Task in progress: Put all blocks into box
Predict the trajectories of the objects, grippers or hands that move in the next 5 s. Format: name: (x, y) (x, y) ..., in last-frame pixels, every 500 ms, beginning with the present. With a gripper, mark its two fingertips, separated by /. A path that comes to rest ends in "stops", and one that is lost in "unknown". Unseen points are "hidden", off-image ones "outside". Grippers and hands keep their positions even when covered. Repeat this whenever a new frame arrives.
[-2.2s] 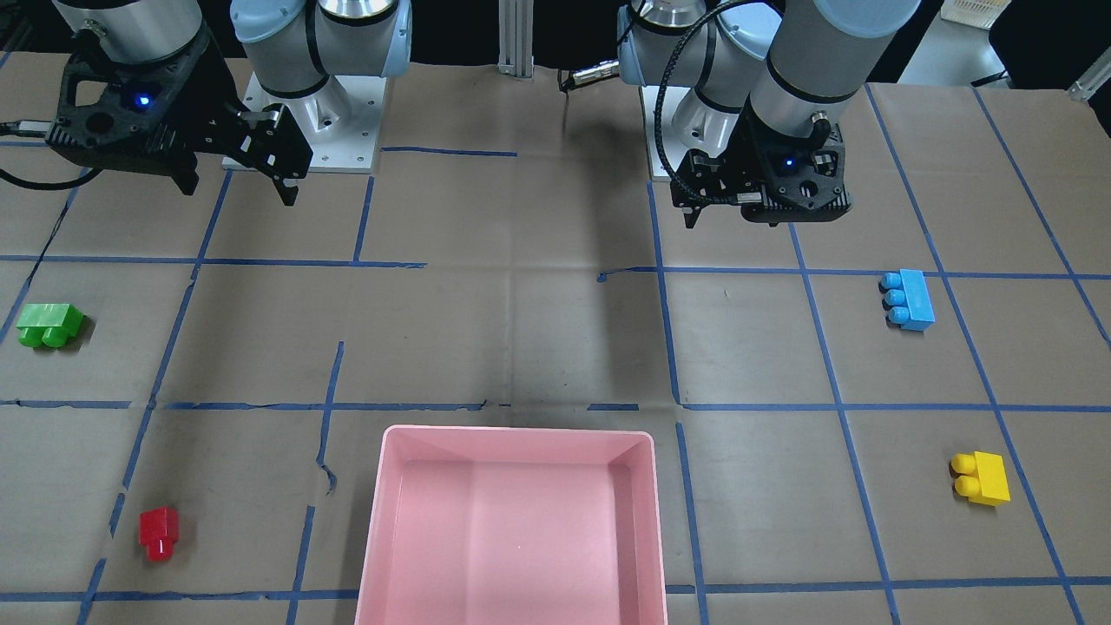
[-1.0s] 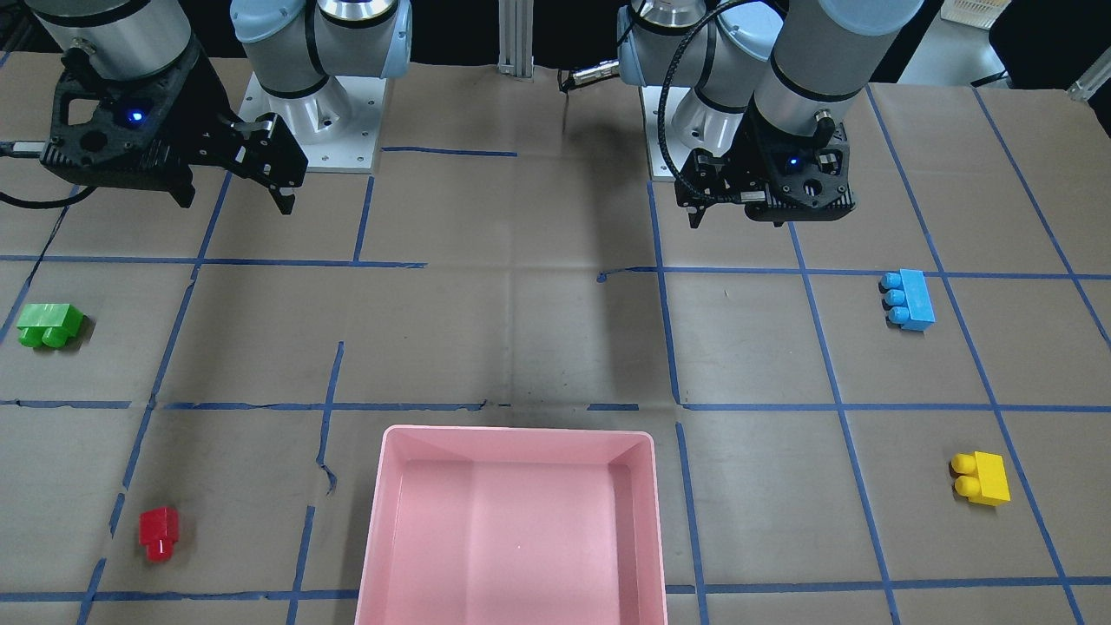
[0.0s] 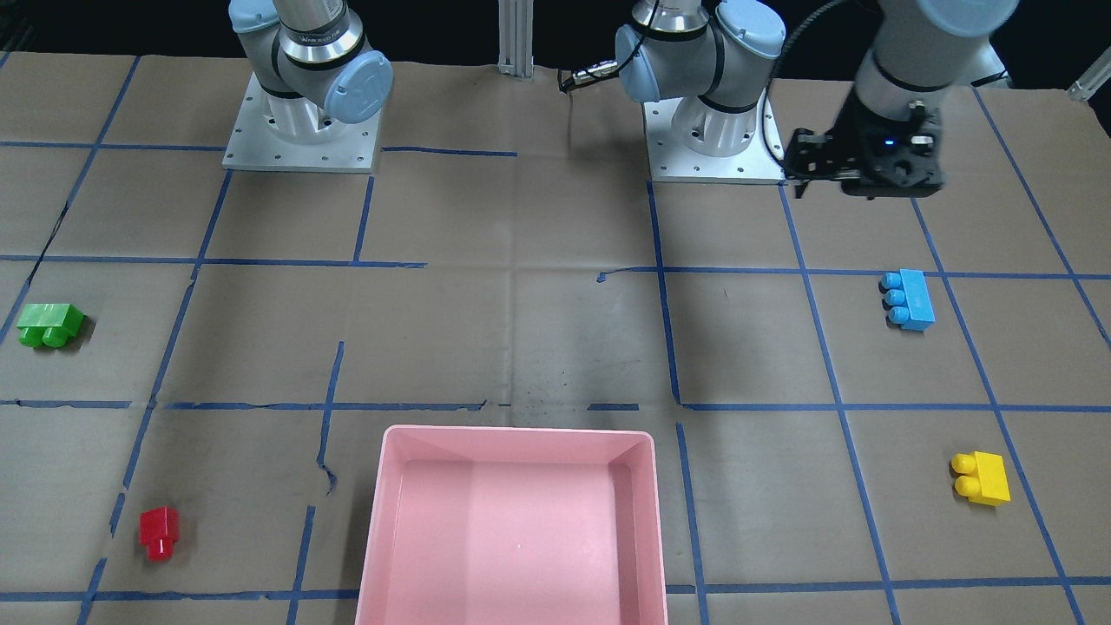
green block: (50, 325) (50, 325) (50, 325) (50, 325) (50, 325) (50, 325) (45, 326) (38, 329) (2, 352) hidden hidden
blue block: (906, 299) (906, 299) (906, 299) (906, 299) (906, 299) (906, 299) (906, 299) (907, 299) (911, 300) (869, 325) (745, 420)
robot's left gripper: (858, 198)/(790, 196) (948, 218)/(887, 208) (985, 283)/(926, 270) (974, 323)/(918, 313) (943, 318)/(889, 310) (932, 316)/(880, 309) (929, 314)/(878, 307) (922, 312)/(879, 307) (922, 311)/(888, 310) (881, 338)/(845, 341) (788, 419)/(749, 430)
robot's right gripper: outside outside outside (45, 326)/outside (66, 333)/(8, 327) (72, 332)/(15, 326) (73, 333)/(23, 328) (64, 338)/(21, 334) (1, 368)/outside outside (40, 400)/outside

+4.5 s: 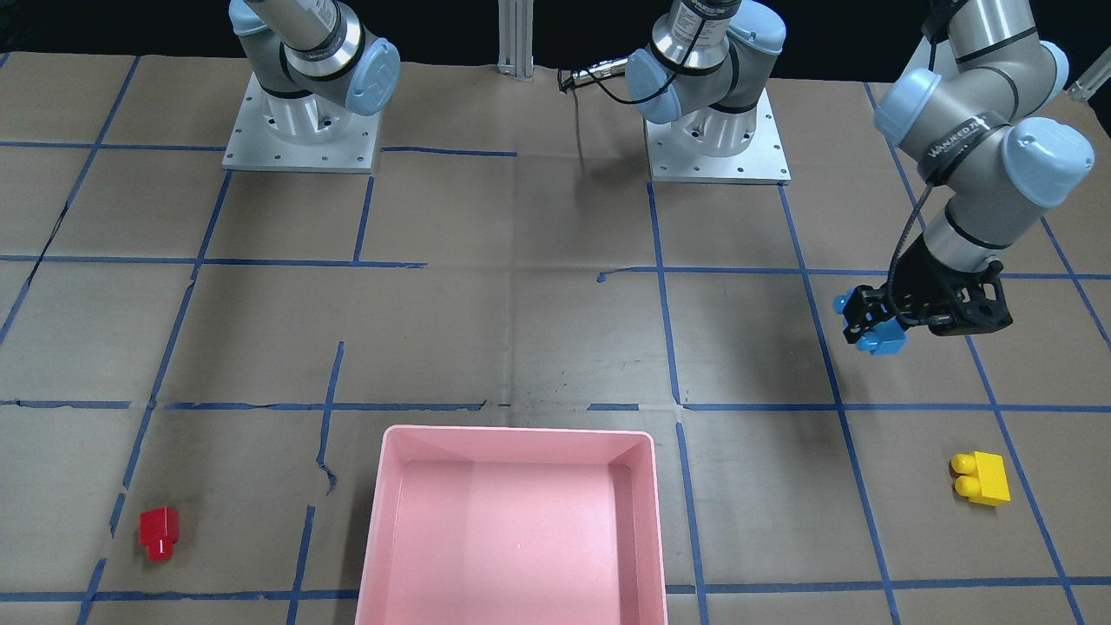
green block: hidden hidden (101, 394) (111, 394) (122, 394) (133, 394) (259, 413) (373, 472) (440, 516) (451, 522) (455, 524)
blue block: (871, 323) (748, 418) (624, 514) (602, 536) (588, 553) (574, 570) stops
robot's left gripper: (882, 337)/(846, 340) (791, 417)/(752, 427) (651, 523)/(608, 545) (605, 555)/(561, 582) (624, 529)/(560, 567) (749, 499)/(685, 521) (924, 470)/(856, 476) (1030, 451)/(961, 441) (1052, 460)/(983, 446) (1033, 469)/(968, 455) (1013, 469)/(952, 456)
robot's right gripper: outside (37, 400)/outside (136, 402)/(69, 393) (150, 401)/(84, 392) (153, 401)/(87, 392) (170, 402)/(104, 392) (316, 426)/(254, 412) (453, 493)/(397, 482) (478, 516)/(407, 502) (471, 505)/(392, 489) (383, 469)/(296, 452)

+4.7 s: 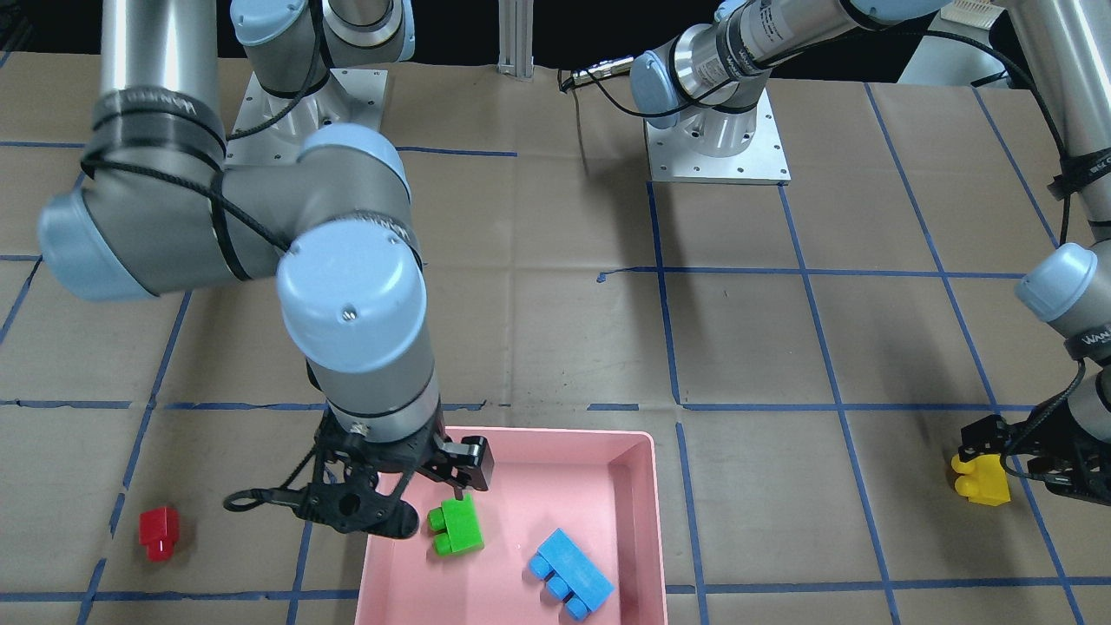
yellow block: (981, 477) (981, 477) (981, 477) (971, 483) (930, 508) (888, 532) (798, 551) (654, 563) (510, 575) (469, 578) (469, 578)
red block: (158, 531) (158, 531) (158, 531) (158, 531) (158, 531) (158, 531) (156, 532) (152, 534) (149, 536) (191, 528) (252, 517)
robot's left gripper: (1025, 468)/(961, 454) (1010, 470)/(949, 457) (999, 473)/(942, 461) (990, 474)/(943, 464) (985, 479)/(945, 473) (934, 506)/(895, 509) (784, 540)/(744, 557) (615, 531)/(576, 562) (545, 500)/(495, 550) (565, 501)/(514, 555) (692, 509)/(634, 548)
robot's right gripper: (457, 490)/(374, 474) (328, 470)/(239, 456) (197, 495)/(105, 502) (181, 550)/(96, 583) (183, 552)/(107, 589) (195, 538)/(123, 568) (189, 539)/(126, 562) (186, 536)/(148, 550) (176, 540)/(146, 551) (150, 547)/(118, 556) (184, 541)/(149, 547)

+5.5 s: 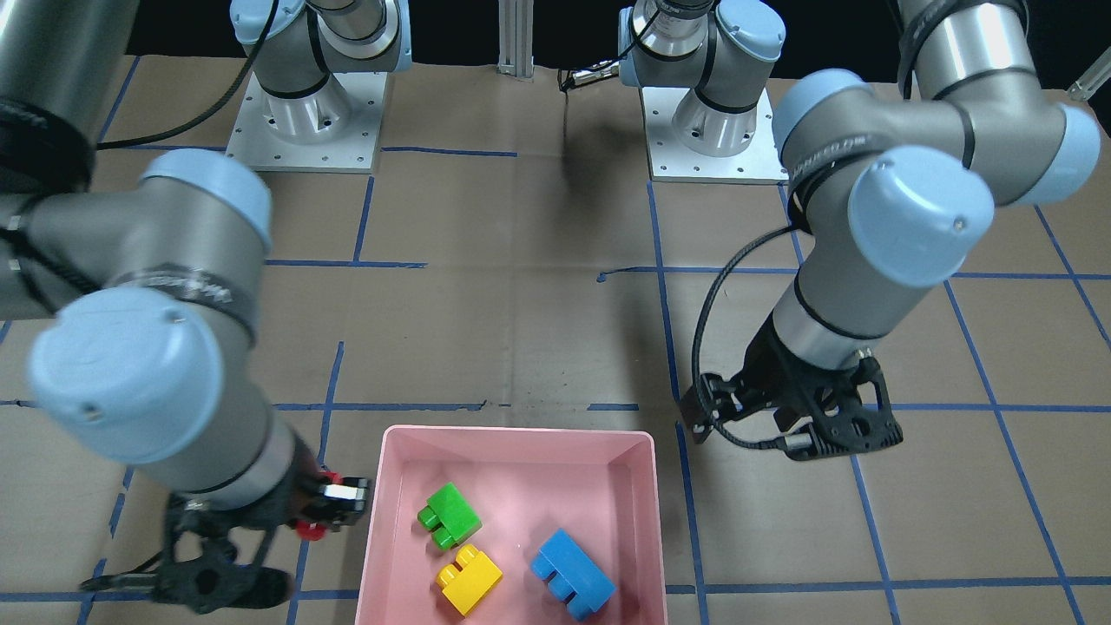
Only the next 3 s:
red block: (316, 505) (440, 505) (475, 509) (506, 514) (521, 516) stops
robot's left gripper: (776, 422)/(700, 433) (802, 370)/(723, 376) (800, 315)/(721, 322) (810, 246)/(726, 251) (792, 242)/(708, 243) (779, 238)/(696, 236) (781, 234)/(697, 232)
robot's right gripper: (344, 517)/(309, 515) (473, 515)/(444, 511) (483, 517)/(454, 513) (493, 514)/(416, 504) (439, 472)/(352, 459) (325, 352)/(235, 347) (303, 240)/(213, 232)

